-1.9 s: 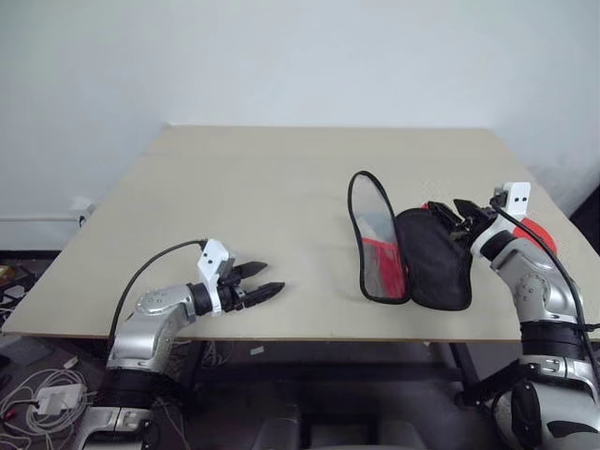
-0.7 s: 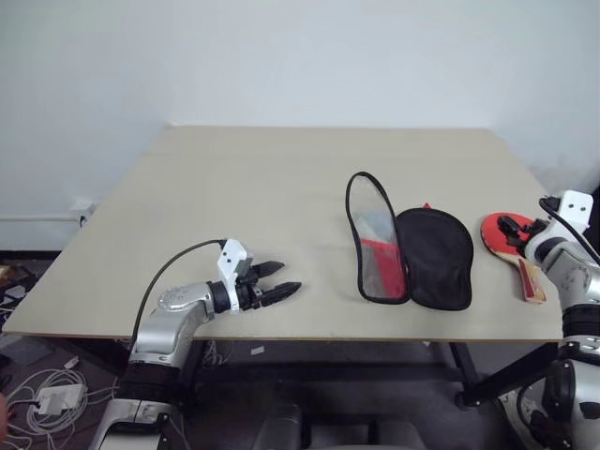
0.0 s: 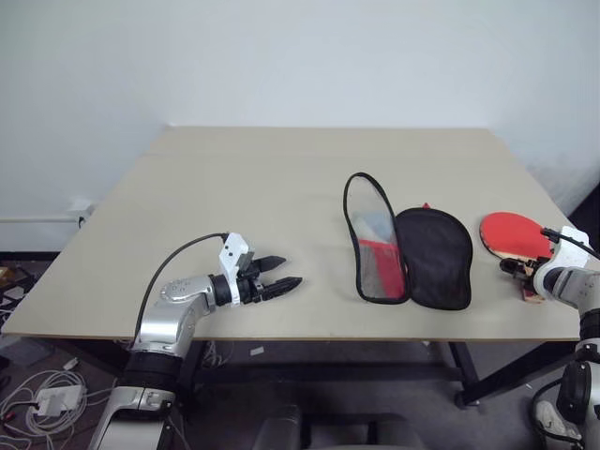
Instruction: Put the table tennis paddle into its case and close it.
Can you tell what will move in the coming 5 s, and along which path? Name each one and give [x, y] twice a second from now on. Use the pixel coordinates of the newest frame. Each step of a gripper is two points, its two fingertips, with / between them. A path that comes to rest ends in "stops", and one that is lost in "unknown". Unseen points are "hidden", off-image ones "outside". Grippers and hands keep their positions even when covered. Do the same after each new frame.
red table tennis paddle: [518, 246] [506, 244] [479, 192] [455, 237] [445, 242] [432, 240] [431, 242] [437, 244] stops
red and black paddle case: [409, 249] [407, 248] [407, 248] [414, 248] [402, 249] [400, 249] [399, 250] [410, 250] [430, 250] [434, 253] [437, 256]
left gripper: [287, 260]/[303, 279] [287, 260]/[303, 278] [292, 257]/[307, 278] [306, 255]/[320, 275] [311, 254]/[324, 275] [311, 256]/[324, 276] [308, 255]/[322, 275] [332, 239]/[348, 259] [379, 226]/[393, 246] [388, 240]/[400, 254] [397, 254]/[406, 262]
right gripper: [501, 263]/[532, 263] [502, 268]/[513, 264] [472, 225]/[485, 222] [449, 262]/[461, 260] [439, 268]/[451, 265] [428, 269]/[441, 267] [427, 269]/[441, 267] [441, 201]/[471, 204] [452, 149]/[489, 160] [455, 175]/[489, 188] [459, 200]/[489, 215]

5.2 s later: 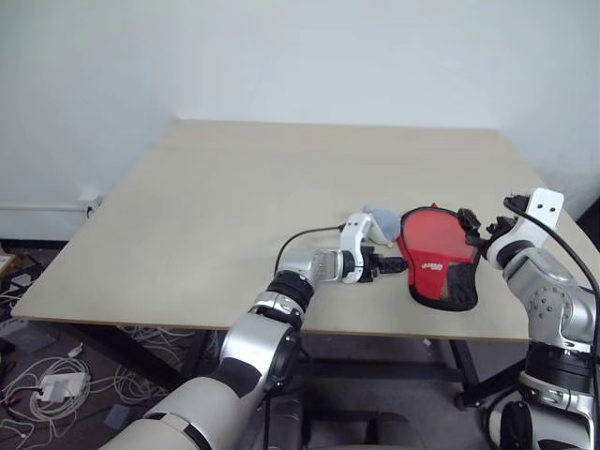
red table tennis paddle: [440, 246] [427, 242] [430, 243] [430, 244] [429, 244] [421, 251] [405, 266] stops
red and black paddle case: [439, 257] [428, 254] [431, 254] [432, 255] [431, 254] [423, 263] [410, 281] stops
blue and white plush zipper charm: [382, 225] [372, 224] [374, 225] [374, 225] [374, 225] [365, 230] [348, 237] stops
left gripper: [400, 260]/[409, 265] [332, 257]/[344, 282] [318, 250]/[330, 280] [327, 244]/[338, 276] [333, 238]/[344, 271] [329, 235]/[341, 268] [325, 234]/[337, 267] [325, 232]/[337, 264] [311, 219]/[327, 246] [319, 205]/[339, 221] [337, 219]/[357, 229]
right gripper: [460, 210]/[489, 226] [420, 237]/[450, 242] [394, 262]/[418, 252] [388, 276]/[402, 255] [394, 284]/[399, 255] [389, 292]/[399, 268] [381, 311]/[397, 305] [379, 301]/[401, 293] [369, 251]/[398, 239] [372, 247]/[401, 241] [385, 249]/[414, 247]

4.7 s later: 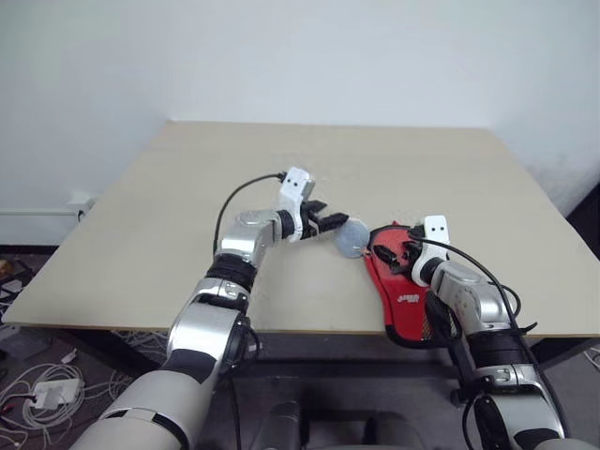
red table tennis paddle: [408, 267] [406, 267] [401, 266] [397, 264] [393, 263] [393, 262] [394, 262] [395, 262] [398, 263] stops
red and black paddle case: [412, 282] [411, 282] [405, 282] [399, 281] [395, 279] [394, 279] [395, 279] [396, 279] [399, 280] stops
blue and white plush zipper charm: [351, 236] [350, 237] [344, 226] hidden hidden hidden hidden [344, 216] [347, 217] stops
left gripper: [327, 205]/[349, 217] [343, 228]/[362, 237] [339, 217]/[350, 222] [337, 211]/[345, 214] [336, 207]/[344, 212] [342, 203]/[352, 213] [347, 199]/[361, 214] [352, 194]/[370, 215] [373, 233]/[389, 257] [393, 254]/[408, 280] [389, 257]/[404, 281]
right gripper: [374, 247]/[403, 244] [393, 250]/[422, 249] [384, 252]/[413, 252] [378, 254]/[406, 253] [375, 255]/[402, 253] [377, 250]/[405, 249] [382, 241]/[411, 241] [387, 233]/[417, 233] [390, 202]/[421, 203] [370, 199]/[400, 197] [352, 208]/[379, 203]

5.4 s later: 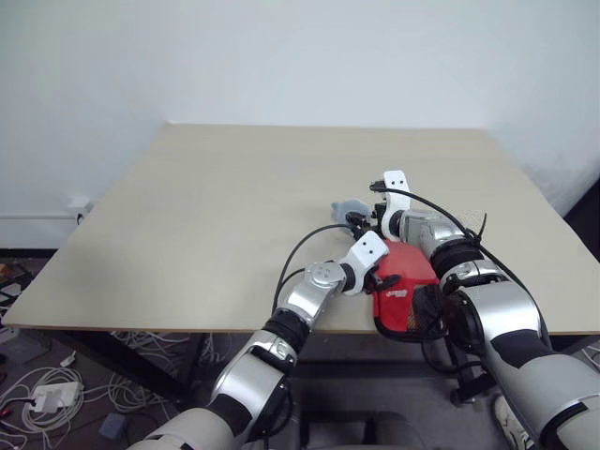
blue and white plush zipper charm: [352, 216] [352, 213] [365, 206] [384, 207] [388, 204] [385, 203] [381, 203] stops
left gripper: [388, 255]/[401, 278] [387, 255]/[401, 277] [387, 254]/[400, 276] [380, 254]/[392, 276] [370, 254]/[383, 275] [368, 253]/[380, 274] [368, 251]/[380, 272] [376, 246]/[390, 267] [383, 244]/[397, 264] [385, 242]/[400, 262] [365, 242]/[383, 263]
right gripper: [347, 216]/[371, 209] [353, 218]/[365, 212] [362, 211]/[370, 207] [375, 210]/[383, 207] [381, 206]/[388, 204] [386, 206]/[399, 207] [391, 207]/[411, 212] [399, 188]/[425, 196] [394, 196]/[418, 199] [405, 197]/[428, 199] [424, 211]/[448, 215]

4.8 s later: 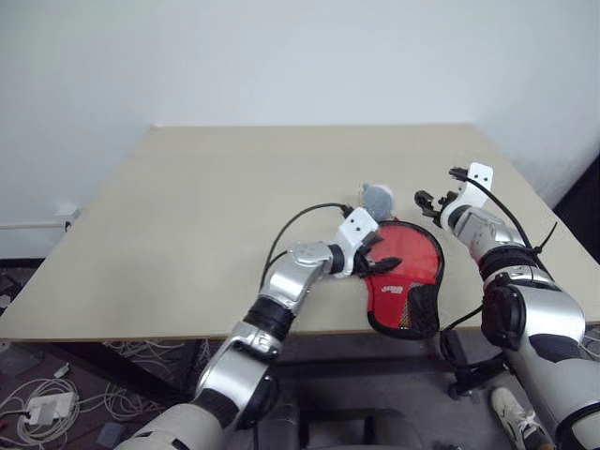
red table tennis paddle: [401, 262] [403, 262] [401, 262] [397, 263] [379, 278] [371, 286] stops
red and black paddle case: [401, 278] [403, 278] [401, 278] [397, 279] [380, 294] [372, 307] stops
blue and white plush zipper charm: [378, 202] [381, 202] [379, 202] [377, 203] [357, 217] [349, 224] [349, 224] [349, 224] [349, 223] [351, 220] [352, 217]
left gripper: [383, 238]/[402, 261] [338, 247]/[355, 266] [337, 245]/[354, 263] [334, 245]/[352, 262] [333, 243]/[351, 261] [343, 247]/[361, 266] [349, 254]/[367, 273] [356, 260]/[373, 279] [362, 260]/[379, 280] stops
right gripper: [417, 194]/[442, 198] [433, 237]/[457, 240] [425, 247]/[442, 249] [422, 249]/[432, 252] [408, 262]/[417, 263] [398, 268]/[408, 269] [388, 248]/[404, 248] [378, 228]/[399, 226] [352, 215]/[374, 211] [352, 217]/[366, 213] [352, 219]/[360, 215]

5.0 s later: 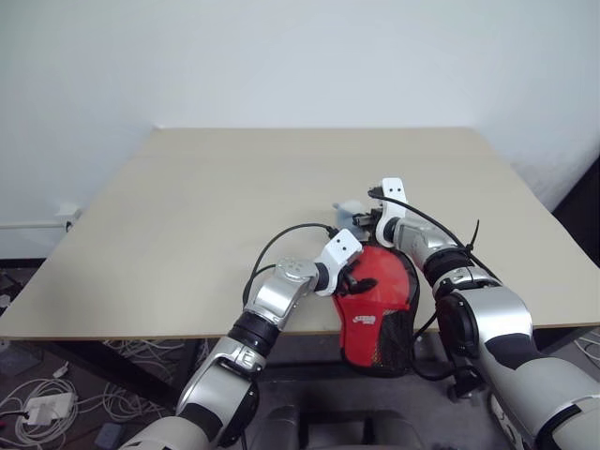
red table tennis paddle: [373, 286] [375, 286] [379, 286] [389, 287] [393, 289] [397, 291] stops
red and black paddle case: [374, 307] [376, 307] [380, 307] [390, 308] [394, 309] [398, 312] stops
blue and white plush zipper charm: [352, 217] [382, 219] [429, 226] [471, 265] [481, 302] [473, 331] [471, 376] [462, 393] [418, 399] [410, 409] [402, 427]
left gripper: [361, 262]/[378, 282] [364, 261]/[381, 282] [371, 261]/[387, 281] [378, 263]/[393, 284] [382, 264]/[396, 285] [384, 264]/[399, 284] [383, 263]/[398, 283] [382, 262]/[397, 283] [382, 262]/[397, 282] [381, 261]/[396, 282] [377, 260]/[392, 280]
right gripper: [352, 219]/[360, 215] [383, 219]/[390, 215] [431, 228]/[438, 224] [474, 266]/[482, 269] [484, 305]/[492, 308] [479, 341]/[488, 337] [479, 385]/[489, 378] [471, 406]/[480, 397] [427, 408]/[439, 395] [422, 367]/[444, 341] [432, 239]/[459, 230]

